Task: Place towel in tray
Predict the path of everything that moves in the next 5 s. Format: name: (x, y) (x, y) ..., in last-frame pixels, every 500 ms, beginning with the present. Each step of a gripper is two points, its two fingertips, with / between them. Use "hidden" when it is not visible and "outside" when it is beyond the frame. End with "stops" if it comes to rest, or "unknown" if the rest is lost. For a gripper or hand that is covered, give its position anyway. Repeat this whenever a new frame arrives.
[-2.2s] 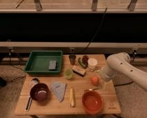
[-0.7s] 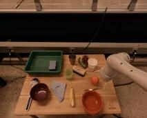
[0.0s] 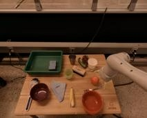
robot's right gripper: (102, 91)/(93, 76) (95, 89)/(86, 76) (80, 88)/(70, 77) (66, 90)/(54, 81) (62, 95)/(50, 88) (63, 92)/(57, 88) (63, 89)/(63, 89) (63, 88)/(61, 86) (66, 91)/(56, 84) (67, 91)/(55, 83) (67, 92)/(54, 84)

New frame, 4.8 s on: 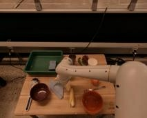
robot's right gripper: (67, 92)/(54, 84) (66, 92)/(54, 85) (63, 91)/(57, 88) (62, 88)/(61, 88) (64, 86)/(59, 83) (67, 90)/(55, 83) (67, 89)/(55, 82) (67, 89)/(54, 82) (64, 88)/(56, 84) (61, 86)/(60, 85) (61, 83)/(61, 83)

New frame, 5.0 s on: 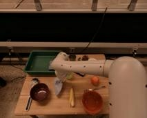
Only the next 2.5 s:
blue-gray towel: (58, 86) (57, 75) (53, 68) (47, 64) (43, 60) (42, 60)
robot's right gripper: (61, 83)/(61, 83) (61, 73)/(60, 72) (58, 65)/(57, 65) (51, 61)/(51, 61) (49, 60)/(45, 57) (49, 62)/(43, 55)

